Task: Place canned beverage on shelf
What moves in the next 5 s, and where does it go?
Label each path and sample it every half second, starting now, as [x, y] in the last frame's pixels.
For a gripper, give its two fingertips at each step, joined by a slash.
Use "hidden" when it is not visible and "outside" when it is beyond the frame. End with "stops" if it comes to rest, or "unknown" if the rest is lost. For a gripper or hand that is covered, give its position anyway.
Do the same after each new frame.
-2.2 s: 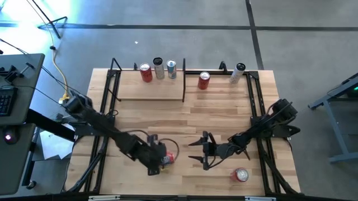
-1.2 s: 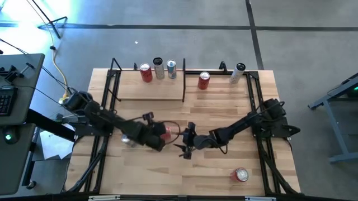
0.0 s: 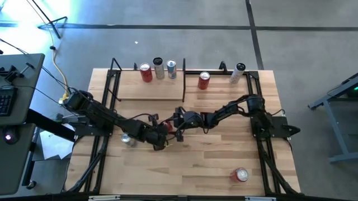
red soda can: [164, 128] [164, 130] [165, 133] [176, 133] [175, 129] [174, 125] hidden hidden [211, 125] stops
robot's left gripper: [165, 130]/[165, 130] [164, 129]/[164, 129] [155, 130]/[155, 130] [153, 132]/[153, 132] [151, 131]/[151, 131] [151, 132]/[151, 132] [152, 133]/[152, 133] [152, 135]/[152, 135] [152, 135]/[152, 135] [153, 136]/[153, 136] [154, 138]/[154, 138]
robot's right gripper: [166, 133]/[166, 122] [168, 136]/[168, 127] [171, 137]/[171, 129] [185, 133]/[185, 127] [181, 133]/[181, 122] [180, 131]/[180, 120] [191, 133]/[191, 123] [208, 127]/[208, 116] [215, 129]/[216, 119] [216, 132]/[217, 121] [216, 138]/[219, 127]

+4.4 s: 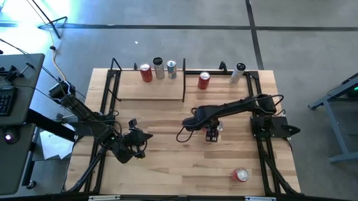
red soda can: [213, 126] [211, 127] [209, 127] [208, 128] [206, 127] [205, 127] [203, 127] [203, 127] [203, 126] [201, 124] [201, 124]
robot's left gripper: [153, 136]/[153, 136] [153, 137]/[153, 137] [158, 140]/[158, 140] [159, 140]/[159, 140] [166, 135]/[166, 135] [181, 128]/[181, 128] [191, 125]/[191, 125] stops
robot's right gripper: [216, 131]/[217, 120] [216, 137]/[219, 126] [212, 137]/[218, 127] [207, 134]/[213, 124] [205, 132]/[211, 123] [203, 132]/[209, 123] [202, 132]/[208, 123] [202, 132]/[207, 123] [203, 132]/[208, 122] [200, 128]/[204, 118] [200, 128]/[203, 118]

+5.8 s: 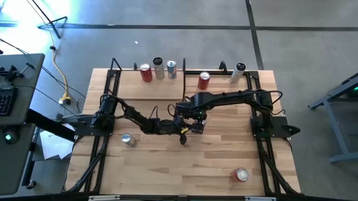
robot's left gripper: [192, 127]/[192, 127] [189, 129]/[189, 129] [187, 128]/[187, 128] [178, 127]/[178, 127] [170, 127]/[170, 127] [170, 127]/[170, 127] [170, 127]/[170, 127] [171, 127]/[171, 127] [173, 124]/[173, 124] [171, 120]/[171, 120] [170, 118]/[170, 118]
robot's right gripper: [198, 127]/[200, 117] [197, 127]/[199, 117] [195, 127]/[197, 116] [194, 127]/[195, 116] [193, 126]/[195, 115] [193, 126]/[195, 115] [194, 129]/[195, 116] [203, 122]/[203, 121] [207, 123]/[208, 123] [199, 115]/[199, 115] [190, 115]/[190, 115]

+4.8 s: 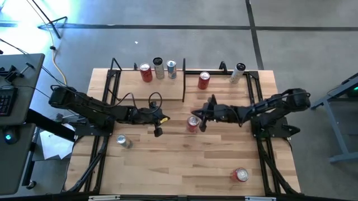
red soda can: [193, 124] [192, 125] [184, 128] [182, 128] [182, 128] [181, 128] [180, 128] [178, 127] [178, 127] [173, 124] [173, 124]
robot's left gripper: [170, 118]/[170, 118] [170, 119]/[170, 119] [170, 116]/[170, 116] [171, 116]/[171, 116] [179, 114]/[179, 114] [180, 119]/[180, 119] [173, 125]/[173, 125] [165, 128]/[165, 128] [164, 127]/[164, 131] [165, 120]/[166, 129] [169, 115]/[171, 125]
robot's right gripper: [191, 112]/[191, 112] [203, 126]/[203, 126] [192, 119]/[192, 119] [190, 122]/[190, 122] [187, 138]/[187, 138] [186, 131]/[186, 131] [187, 123]/[187, 123] [180, 118]/[180, 118] [189, 129]/[189, 129] [180, 124]/[180, 124] [179, 124]/[179, 124]

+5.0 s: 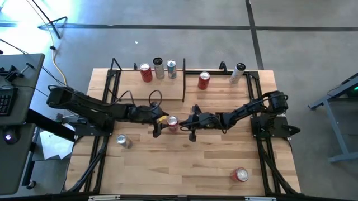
red soda can: [173, 124] [174, 123] [173, 123] [161, 117] [142, 98] [132, 86] [132, 84] stops
robot's left gripper: [169, 115]/[171, 125] [175, 116]/[176, 125] [174, 117]/[176, 125] [163, 109]/[165, 117] [137, 88]/[143, 95] [130, 78]/[137, 83] [129, 74]/[136, 79] [128, 74]/[136, 79] [127, 71]/[135, 76] [136, 84]/[141, 91] [133, 88]/[133, 88]

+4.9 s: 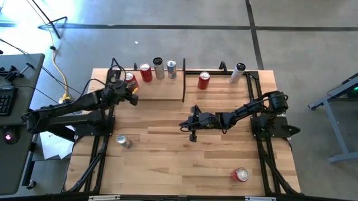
robot's left gripper: [132, 88]/[134, 89] [135, 88]/[135, 88] [133, 91]/[133, 91] [129, 88]/[129, 88] [129, 81]/[129, 81] [135, 85]/[135, 85] [153, 102]/[153, 102] [157, 105]/[157, 105] stops
robot's right gripper: [179, 125]/[179, 125] [179, 125]/[179, 125] [179, 125]/[179, 125] [179, 125]/[179, 125] [179, 125]/[179, 125] [181, 125]/[181, 125] [203, 106]/[203, 106] [229, 77]/[232, 75] [236, 69]/[246, 65] [237, 66]/[247, 62] [235, 66]/[244, 63]

